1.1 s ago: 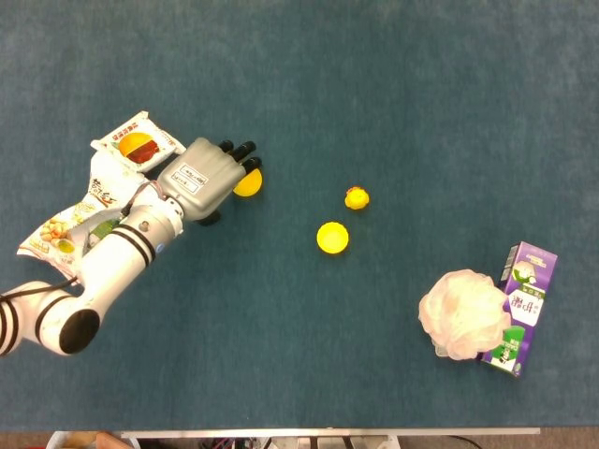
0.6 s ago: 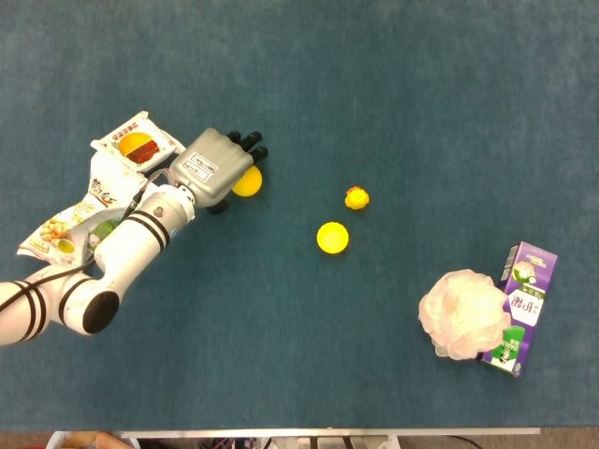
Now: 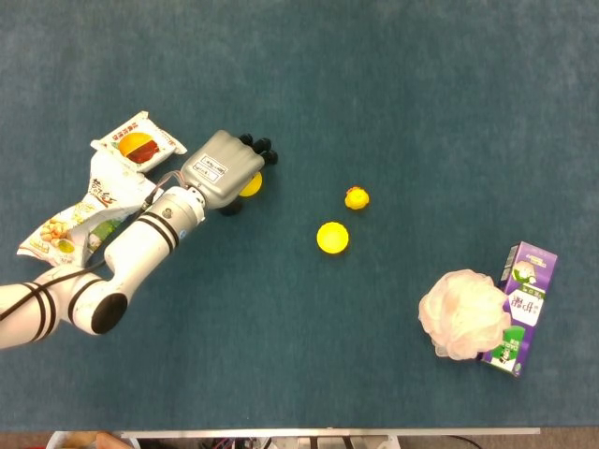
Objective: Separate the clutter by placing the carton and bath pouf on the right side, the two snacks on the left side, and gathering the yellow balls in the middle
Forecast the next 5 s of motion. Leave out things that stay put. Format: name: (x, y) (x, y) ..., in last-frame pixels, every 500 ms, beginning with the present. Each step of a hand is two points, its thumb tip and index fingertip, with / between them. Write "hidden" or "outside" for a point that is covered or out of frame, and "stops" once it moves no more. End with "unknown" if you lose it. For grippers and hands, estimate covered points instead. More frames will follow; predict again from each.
smooth yellow ball: (246, 181) (246, 181) (247, 183) (250, 186) (269, 199) (290, 213) (296, 219) stops
silver robot hand with black fingers: (239, 206)/(274, 160) (245, 204)/(275, 166) (243, 203)/(271, 167) (244, 205)/(270, 170) (262, 218)/(287, 183) (282, 233)/(310, 197) (289, 238)/(316, 203) (292, 241)/(323, 205) (295, 229)/(337, 182) (262, 206)/(301, 156) (162, 194)/(188, 137)

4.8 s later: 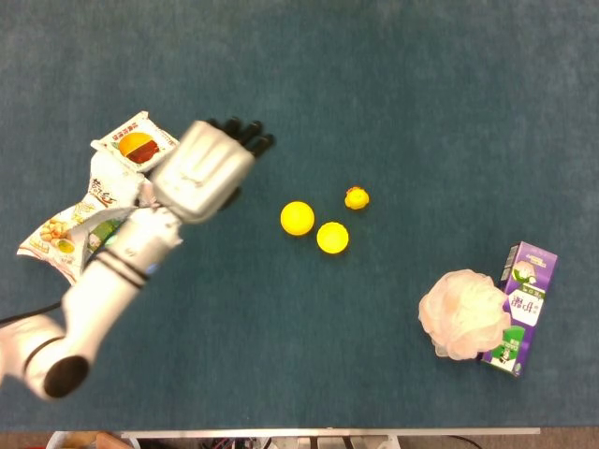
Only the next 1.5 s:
silver robot hand with black fingers: (237, 192)/(271, 140) (87, 195)/(104, 134) outside outside

